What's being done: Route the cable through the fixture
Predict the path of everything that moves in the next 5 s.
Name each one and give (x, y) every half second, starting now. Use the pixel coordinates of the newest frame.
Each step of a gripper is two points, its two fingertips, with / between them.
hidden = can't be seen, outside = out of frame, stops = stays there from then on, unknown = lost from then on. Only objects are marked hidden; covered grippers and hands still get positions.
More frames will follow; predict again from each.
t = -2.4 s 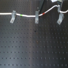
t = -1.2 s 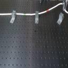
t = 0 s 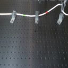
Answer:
robot gripper: (62, 12)/(63, 12) (60, 13)/(61, 13) (59, 12)/(61, 12) (59, 12)/(61, 12) (59, 12)/(60, 12) (60, 12)/(61, 12) (60, 12)/(61, 12) (59, 12)/(61, 12) (58, 12)/(59, 12) (57, 12)/(58, 12) (59, 12)/(60, 12)

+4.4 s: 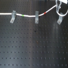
white cable with colored bands: (38, 16) (38, 16) (38, 16) (38, 16) (39, 16) (39, 15) (39, 16) (39, 16) (39, 16) stops
robot gripper: (57, 13)/(58, 13) (59, 12)/(60, 12) (59, 13)/(60, 13) (58, 15)/(59, 15) (58, 11)/(59, 11) (60, 9)/(61, 9) (60, 9)/(62, 9) (61, 8)/(62, 8) (60, 8)/(62, 8) (60, 10)/(61, 10) (59, 12)/(60, 11)

